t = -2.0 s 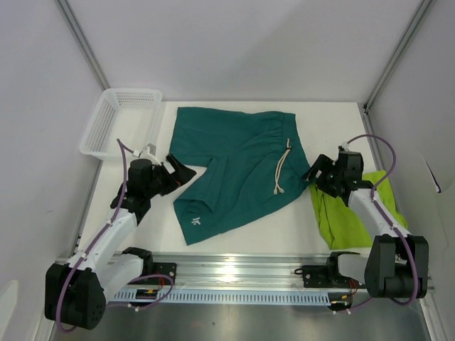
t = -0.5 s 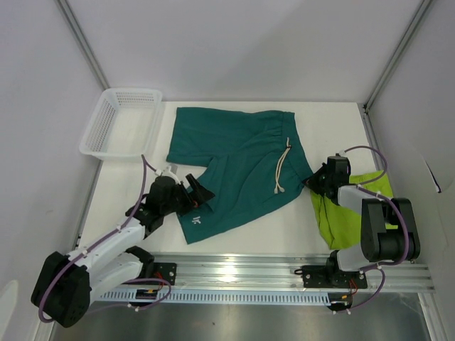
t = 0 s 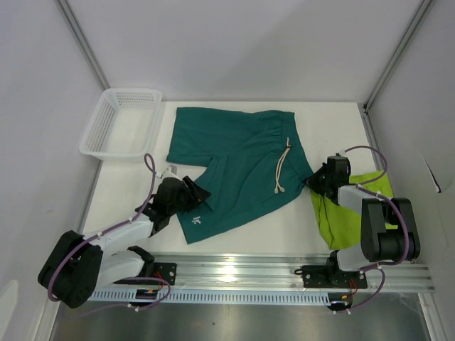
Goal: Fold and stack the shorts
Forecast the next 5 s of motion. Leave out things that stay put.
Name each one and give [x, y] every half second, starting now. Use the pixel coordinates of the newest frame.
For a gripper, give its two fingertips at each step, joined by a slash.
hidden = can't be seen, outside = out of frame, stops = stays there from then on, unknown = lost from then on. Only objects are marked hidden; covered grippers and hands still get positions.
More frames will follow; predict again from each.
robot's left gripper: [201, 200]/[209, 193] [203, 195]/[203, 195] [173, 175]/[173, 175] [166, 174]/[167, 173] [161, 171]/[164, 161] [166, 171]/[175, 159] [167, 187]/[177, 175] [174, 177]/[174, 177] [158, 173]/[167, 164] [173, 176]/[185, 169] [183, 214]/[196, 208]

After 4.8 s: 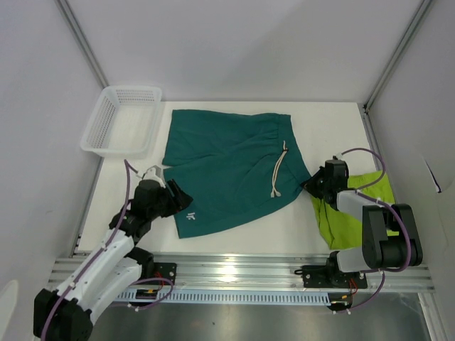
teal shorts: [229, 168] [228, 168] [227, 168] [227, 168] [227, 168] [230, 170] [234, 170] [234, 162] [234, 154] [234, 150] [232, 140]
robot's left gripper: [178, 205]/[191, 199] [180, 225]/[194, 219] [171, 232]/[184, 223] [175, 238]/[188, 229] [187, 227]/[187, 227] [182, 226]/[182, 226] [178, 211]/[178, 211] [175, 176]/[175, 176] [171, 153]/[171, 153] [178, 132]/[178, 132] [177, 115]/[177, 115]
robot's right gripper: [302, 185]/[302, 185] [300, 186]/[300, 186] [300, 185]/[300, 185] [300, 185]/[300, 185] [301, 185]/[301, 185] [302, 193]/[302, 193] [306, 195]/[306, 195] [308, 185]/[308, 185] [308, 163]/[308, 163] [306, 147]/[306, 147] [299, 123]/[299, 123]

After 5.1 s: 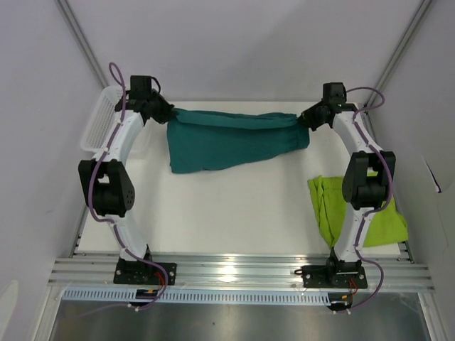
teal shorts: [232, 139] [232, 135] [232, 135] [230, 136] [221, 143] [221, 173] [223, 174] [223, 174] [223, 173] stops
robot's left gripper: [177, 114]/[177, 114] [173, 122]/[184, 105] [168, 124]/[183, 107] [183, 138]/[200, 124] [182, 147]/[200, 134] [214, 158]/[234, 151] [232, 166]/[250, 164] [233, 169]/[251, 170] [231, 171]/[249, 173] stops
robot's right gripper: [299, 122]/[299, 122] [290, 93]/[296, 109] [299, 101]/[310, 115] [287, 125]/[297, 135] [283, 153]/[284, 153] [281, 170]/[294, 179] [293, 164]/[300, 168] [282, 161]/[282, 161] [276, 165]/[276, 165] [278, 168]/[278, 168] [273, 181]/[273, 181]

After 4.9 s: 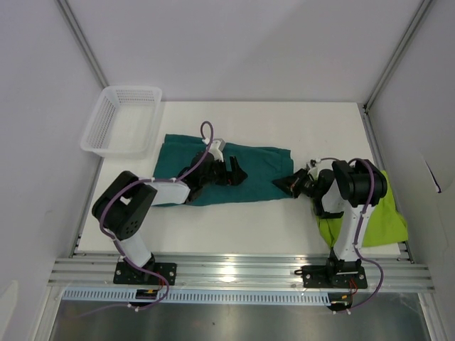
teal shorts: [220, 172] [220, 172] [221, 171] [222, 171] [222, 171] [210, 176] [196, 194] [194, 195] [194, 195] [190, 193] [189, 187]
robot's left gripper: [229, 173]/[247, 175] [230, 173]/[247, 174] [229, 172]/[247, 174] [229, 172]/[247, 174] [230, 173]/[247, 176] [233, 168]/[252, 173] [225, 175]/[246, 183] [229, 180]/[249, 188] [221, 175]/[243, 182] [217, 177]/[239, 184] [216, 177]/[238, 184]
robot's right gripper: [273, 181]/[273, 181] [277, 159]/[277, 160] [274, 154]/[275, 157] [281, 136]/[291, 145] [284, 140]/[296, 149] [280, 162]/[280, 162] [271, 204]/[276, 207] [267, 206]/[278, 207] [255, 209]/[265, 207] [257, 209]/[257, 209] [258, 191]/[258, 191]

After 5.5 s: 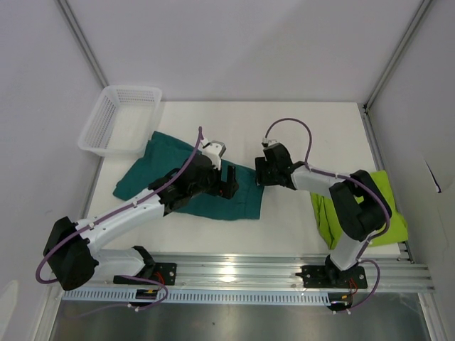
robot's left gripper: [216, 179]/[238, 186] [218, 190]/[239, 197] [220, 197]/[240, 202] [211, 193]/[233, 195] [198, 228]/[212, 216] [211, 229]/[219, 211] [209, 221]/[212, 212] [213, 213]/[213, 213] [211, 215]/[211, 215] [207, 218]/[207, 218] [207, 220]/[207, 220]
robot's right gripper: [257, 181]/[269, 180] [259, 197]/[276, 201] [252, 208]/[265, 218] [252, 212]/[262, 226] [247, 210]/[256, 225] [246, 206]/[254, 222] [248, 203]/[255, 219] [249, 208]/[256, 225] [244, 207]/[251, 223] [242, 202]/[248, 217] [241, 195]/[247, 210]

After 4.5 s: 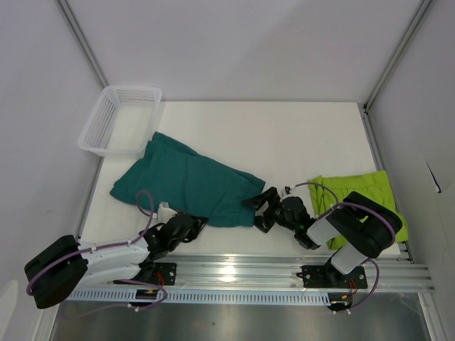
teal shorts: [186, 185] [186, 186] [186, 186] [191, 186] [210, 185] [217, 184] [215, 182] [213, 182] [213, 181] [216, 181] [220, 183]
robot's left gripper: [207, 218]/[207, 218] [207, 220]/[207, 220] [207, 221]/[207, 221] [210, 223]/[216, 210] [205, 207]/[216, 196] [212, 179]/[221, 175] [225, 157]/[225, 157] [230, 162]/[230, 162] [236, 155]/[236, 155] [226, 161]/[227, 160] [220, 179]/[221, 179]
robot's right gripper: [242, 201]/[248, 217] [241, 195]/[247, 209] [243, 197]/[246, 205] [251, 202]/[251, 202] [274, 198]/[274, 198] [279, 185]/[279, 185] [279, 182]/[279, 182] [275, 177]/[275, 177] [266, 167]/[266, 167] [271, 166]/[271, 166] [277, 174]/[277, 174]

